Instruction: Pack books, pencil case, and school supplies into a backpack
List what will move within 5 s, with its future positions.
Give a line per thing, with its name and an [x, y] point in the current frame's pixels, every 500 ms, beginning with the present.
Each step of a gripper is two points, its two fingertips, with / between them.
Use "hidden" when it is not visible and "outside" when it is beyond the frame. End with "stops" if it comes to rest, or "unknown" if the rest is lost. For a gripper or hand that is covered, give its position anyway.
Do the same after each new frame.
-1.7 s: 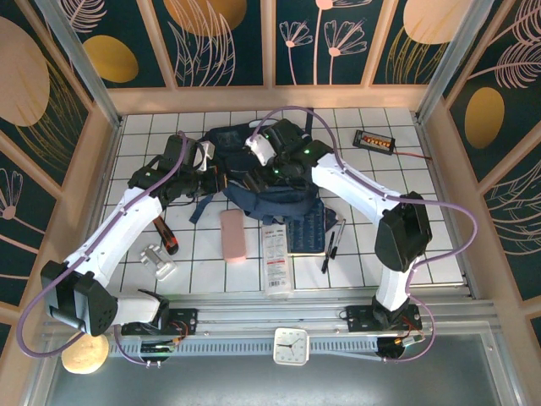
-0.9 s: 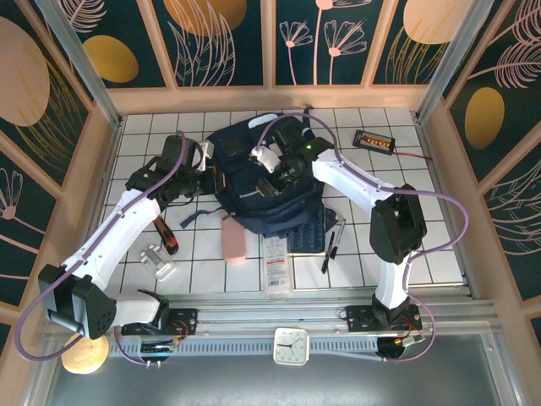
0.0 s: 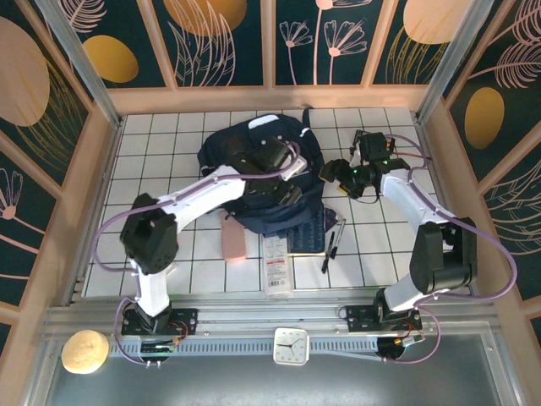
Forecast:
navy backpack: [262, 173] [262, 173] [262, 173] [261, 172] [258, 167] [252, 163] [249, 162] [248, 164] [246, 166] stops
thick dark blue book: [306, 226] [306, 226] [306, 226] [306, 226] [306, 226] [306, 226] [306, 226] [309, 221] [313, 215] [317, 209] [319, 201]
left gripper: [296, 201]/[290, 194] [306, 202]/[300, 194] [314, 200]/[309, 195] [319, 192]/[316, 189] [311, 172]/[310, 169] [299, 159]/[298, 156] [291, 159]/[290, 155] [289, 163]/[288, 160] [289, 168]/[287, 165] [288, 173]/[286, 170] [282, 180]/[279, 176]
right gripper: [320, 176]/[340, 190] [320, 178]/[340, 193] [324, 180]/[343, 196] [325, 184]/[342, 201] [313, 183]/[326, 197] [303, 176]/[312, 187] [304, 183]/[319, 196] [312, 192]/[325, 203] [322, 200]/[330, 208] [331, 208]/[334, 213] [334, 204]/[336, 208]

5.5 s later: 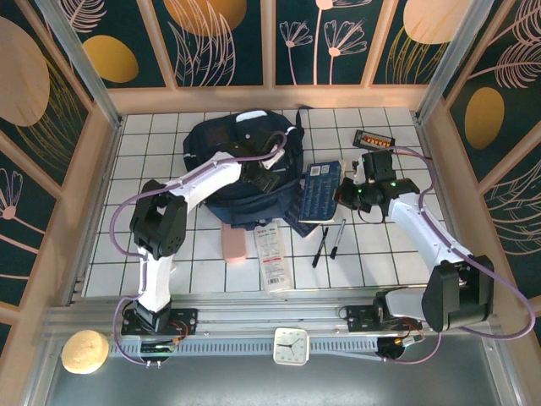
navy backpack: [245, 168] [246, 169] [246, 169] [248, 167] [247, 169] [246, 173] [250, 175] [248, 176] [235, 173] [228, 171] [227, 171]
thick dark blue book: [321, 192] [321, 193] [321, 190] [317, 179] [311, 173] [308, 178] [286, 174] hidden hidden hidden hidden
left gripper: [274, 188]/[270, 182] [276, 194]/[272, 187] [275, 190]/[272, 185] [271, 158]/[269, 155] [269, 143]/[268, 140] [270, 144]/[269, 141] [270, 142]/[269, 138] [263, 142]/[262, 139] [259, 152]/[258, 148] [262, 160]/[261, 157] [264, 163]/[263, 160]
right gripper: [335, 197]/[337, 201] [335, 198]/[337, 201] [334, 194]/[337, 198] [330, 184]/[332, 187] [324, 175]/[326, 178] [324, 181]/[325, 184] [302, 176]/[304, 180] [287, 159]/[295, 168] [307, 185]/[324, 194] [318, 205]/[330, 210] [314, 203]/[320, 206]

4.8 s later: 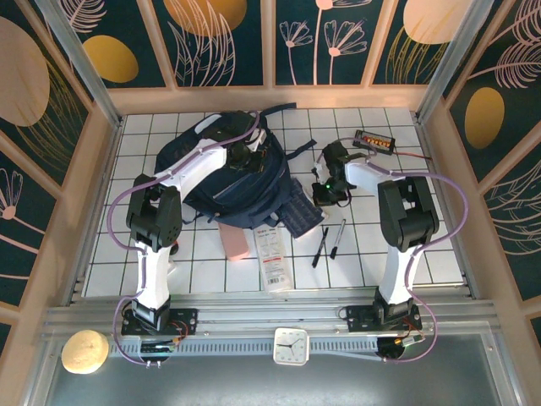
navy backpack: [227, 171] [230, 173] [234, 175] [236, 175] [240, 176] [240, 176] [241, 176] [245, 179] [247, 179] stops
indigo paperback book: [296, 208] [311, 202] [326, 201] [328, 210] [328, 210] [319, 207] [320, 192] [319, 170] [313, 170] [273, 171] hidden
left gripper: [264, 163]/[263, 160] [259, 153]/[258, 149] [261, 152]/[260, 148] [272, 166]/[272, 163] [281, 176]/[281, 173] [281, 178]/[281, 175] [274, 157]/[273, 153] [270, 149]/[269, 146] [268, 145]/[267, 141] stops
right gripper: [315, 203]/[322, 207] [326, 191]/[329, 195] [335, 189]/[343, 194] [334, 203]/[353, 209] [333, 204]/[351, 210] [332, 203]/[339, 207] [336, 187]/[338, 191] [338, 168]/[340, 172] [331, 168]/[333, 172] [293, 173]/[294, 176] [286, 167]/[295, 176]

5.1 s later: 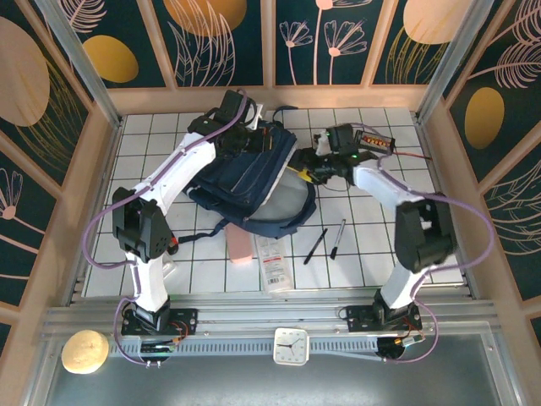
navy backpack: [251, 179] [250, 178] [250, 176] [251, 170] [252, 166] [253, 154] [256, 150] [259, 149] [260, 149] [257, 149] [245, 154]
left gripper: [271, 142]/[270, 139] [259, 151]/[257, 144] [247, 160]/[244, 149] [219, 208]/[232, 189] [221, 215]/[231, 202] [230, 183]/[234, 178] [235, 173]/[237, 169] [238, 170]/[240, 166] [241, 170]/[242, 166] [238, 171]/[240, 167] [216, 172]/[218, 168]
right gripper: [287, 164]/[299, 175] [273, 187]/[284, 195] [259, 210]/[268, 215] [259, 210]/[267, 214] [264, 202]/[272, 208] [267, 183]/[273, 190] [263, 190]/[269, 191] [261, 197]/[267, 194] [268, 192]/[274, 189] [281, 187]/[287, 186] [297, 188]/[303, 187]

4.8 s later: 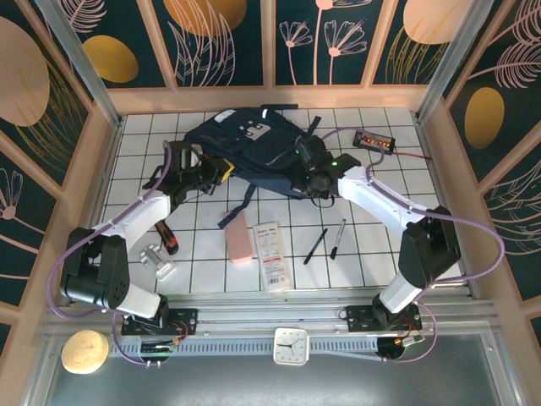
navy backpack: [253, 150] [233, 159] [230, 161] [230, 162] [230, 161] [231, 159] [227, 155] [225, 155] [224, 156] [220, 156] [208, 154]
left gripper: [231, 170]/[232, 167] [194, 174]/[196, 170] [191, 174]/[192, 171] [192, 175]/[193, 172] [190, 173]/[192, 169] [188, 170]/[190, 166] [193, 184]/[203, 165] [212, 202]/[220, 179] [213, 204]/[218, 188] [204, 193]/[204, 186] [186, 187]/[184, 183]
right gripper: [292, 187]/[298, 187] [304, 189]/[310, 188] [268, 201]/[271, 193] [258, 207]/[261, 200] [261, 207]/[263, 202] [264, 206]/[266, 202] [248, 196]/[250, 193] [240, 195]/[241, 191] [247, 191]/[249, 187] [273, 178]/[275, 174] [270, 163]/[272, 159]

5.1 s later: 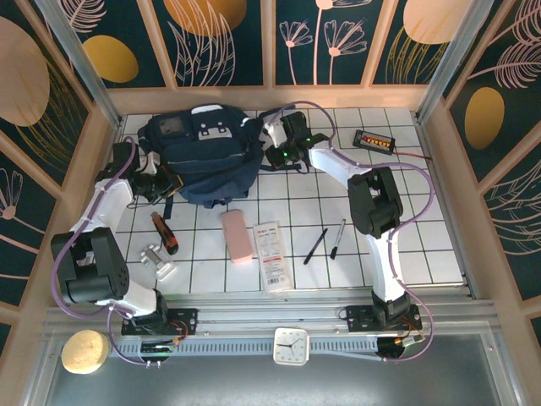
navy backpack: [205, 154] [191, 153] [190, 154] [189, 154] [190, 159] [191, 168] [191, 169] [190, 170] [188, 172] [224, 177] [231, 178]
left gripper: [182, 186]/[180, 182] [167, 179]/[165, 175] [210, 187]/[209, 178] [226, 191]/[224, 182] [221, 195]/[219, 189] [217, 199]/[214, 196] [217, 202]/[214, 199] [215, 206]/[212, 202] [215, 207]/[212, 204] [222, 197]/[221, 187] [234, 208]/[229, 199]
right gripper: [268, 160]/[270, 156] [286, 162]/[288, 156] [276, 174]/[280, 166] [270, 181]/[274, 167] [259, 183]/[263, 164] [243, 184]/[246, 167] [236, 182]/[238, 170] [233, 174]/[235, 170] [241, 162]/[242, 158] [275, 183]/[276, 175] [286, 174]/[287, 167]

